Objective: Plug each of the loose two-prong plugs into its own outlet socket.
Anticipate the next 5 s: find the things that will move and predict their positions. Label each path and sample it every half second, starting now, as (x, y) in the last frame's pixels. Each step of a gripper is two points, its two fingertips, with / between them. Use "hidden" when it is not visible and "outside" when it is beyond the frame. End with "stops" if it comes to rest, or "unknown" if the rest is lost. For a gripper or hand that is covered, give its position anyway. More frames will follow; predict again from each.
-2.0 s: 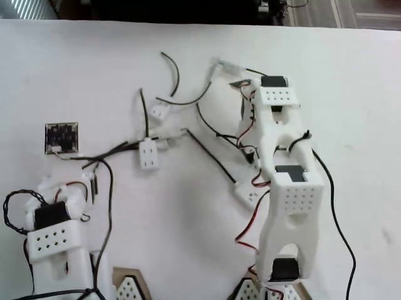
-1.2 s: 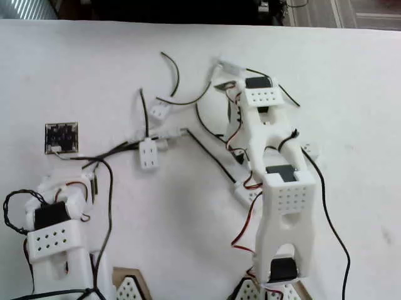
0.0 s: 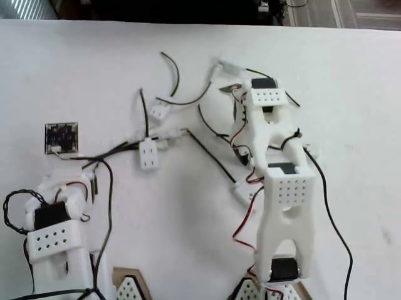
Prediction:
white two-prong plug with black cord: (244, 152) (250, 155) (251, 156) (252, 156) (253, 159) (251, 158) (242, 152) (232, 145) (214, 145) (199, 152) (197, 156)
left gripper: (88, 169)/(95, 169) (88, 169)/(95, 169) (88, 169)/(95, 169) (88, 169)/(95, 169) (88, 169)/(95, 169) (92, 163)/(101, 163) (101, 148)/(114, 148) (111, 133)/(128, 134) (134, 125)/(153, 127) (167, 129)/(183, 138) (161, 130)/(178, 139)
right gripper: (246, 164)/(253, 152) (251, 169)/(259, 157) (253, 170)/(260, 158) (254, 171)/(261, 159) (257, 173)/(264, 161) (254, 172)/(262, 161) (242, 166)/(252, 157) (231, 160)/(242, 152) (211, 158)/(224, 152) (196, 163)/(209, 157) (193, 165)/(207, 160)

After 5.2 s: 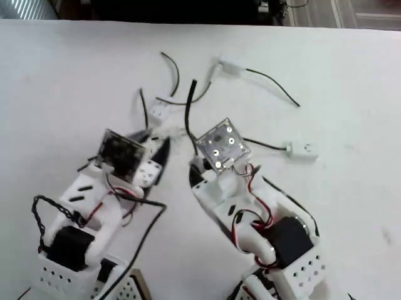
white two-prong plug with black cord: (197, 157) (213, 153) (228, 148) (241, 146) (249, 145) (262, 143) (273, 142) (277, 142) (240, 157) (194, 174) (166, 184)
white outlet socket with black cord: (148, 149) (148, 149) (148, 149) (148, 149) (147, 149) (156, 149) (170, 161) (179, 178) stops
white two-prong plug with black cord: (209, 81) (209, 81) (209, 81) (209, 81) (209, 81) (215, 78) (221, 80) (224, 86) stops
left gripper: (151, 129)/(169, 137) (135, 128)/(161, 136) (123, 131)/(155, 139) (129, 147)/(162, 154) (134, 155)/(159, 161) (146, 153)/(162, 162) (158, 163)/(176, 178) (164, 179)/(188, 198) (137, 177)/(164, 188) (104, 174)/(133, 176) (84, 172)/(114, 168)
right gripper: (192, 165)/(206, 160) (205, 158)/(220, 154) (219, 152)/(234, 149) (231, 151)/(245, 148) (239, 150)/(252, 147) (251, 149)/(265, 146) (262, 147)/(276, 145) (266, 146)/(279, 145) (230, 161)/(244, 158) (186, 180)/(199, 175) (159, 191)/(172, 183)

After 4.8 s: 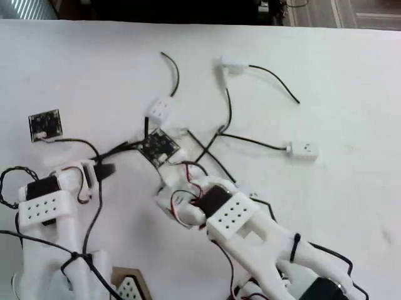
white two-prong plug with black cord: (166, 185) (165, 183) (170, 189) (170, 190) (169, 190) (169, 189) (167, 188) (155, 175) (176, 133) (217, 90) (231, 73)
white outlet socket with black cord: (179, 178) (179, 178) (179, 178) (181, 178) (188, 173) (189, 172) (191, 177) (182, 176) (200, 146) (235, 106) (247, 85)
right gripper: (160, 192)/(172, 184) (159, 189)/(171, 182) (164, 195)/(177, 187) (167, 198)/(179, 189) (170, 192)/(196, 155) (171, 192)/(199, 156) (173, 193)/(193, 168) (169, 187)/(179, 166) (189, 154)/(200, 136) (225, 113)/(239, 99) (240, 93)/(254, 79)

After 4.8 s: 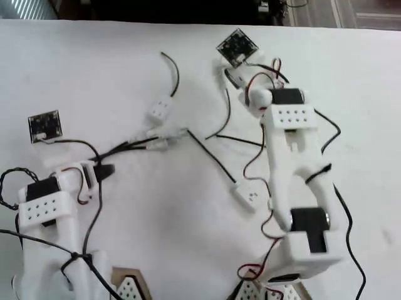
white two-prong plug with black cord: (234, 73) (226, 74) (217, 78) (211, 89) stops
white outlet socket with black cord: (250, 88) (243, 82) (237, 78) (237, 82) stops
right gripper: (242, 96)/(256, 81) (237, 90)/(251, 76) (233, 86)/(248, 73) (236, 90)/(251, 76) (219, 104)/(237, 88) (179, 137)/(197, 118) (163, 145)/(179, 125) (157, 145)/(172, 125) (158, 142)/(172, 125) (159, 141)/(172, 125) (164, 143)/(174, 128)

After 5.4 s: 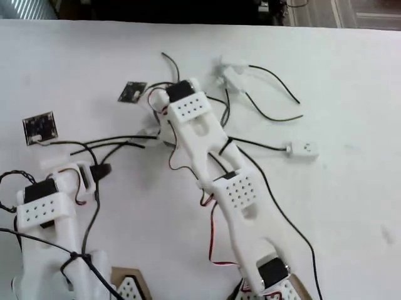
white two-prong plug with black cord: (162, 138) (176, 150) (190, 162) (204, 174) (205, 172) (212, 167) (221, 166) (225, 170) (224, 172) (223, 174) (222, 177)
white two-prong plug with black cord: (149, 148) (163, 158) (176, 169) (190, 179) stops
right gripper: (168, 146)/(176, 131) (183, 159)/(191, 145) (198, 173)/(205, 158) (213, 186)/(220, 172) (207, 180)/(217, 166) (214, 178)/(222, 165) (222, 179)/(232, 166) (224, 183)/(235, 169) (224, 185)/(235, 171) (223, 188)/(234, 174) (223, 191)/(233, 177)

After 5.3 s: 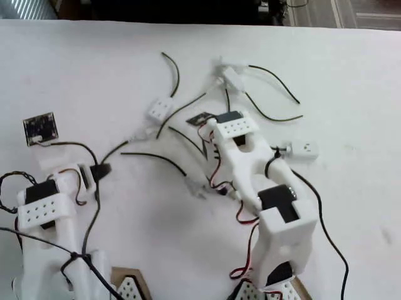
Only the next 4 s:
white two-prong plug with black cord: (221, 178) (220, 177) (220, 176) (220, 174) (220, 174) (215, 171) (205, 165) (182, 163) (187, 160)
left gripper: (81, 172)/(112, 167) (81, 172)/(112, 167) (81, 172)/(112, 167) (81, 172)/(112, 167) (81, 172)/(112, 167) (85, 169)/(116, 165) (94, 159)/(126, 157) (128, 130)/(170, 132) (140, 137)/(184, 148)
right gripper: (222, 193)/(233, 179) (221, 192)/(232, 178) (220, 191)/(230, 177) (220, 189)/(231, 176) (218, 189)/(229, 176) (211, 186)/(223, 175) (202, 177)/(215, 169) (178, 176)/(190, 170) (180, 170)/(193, 165)

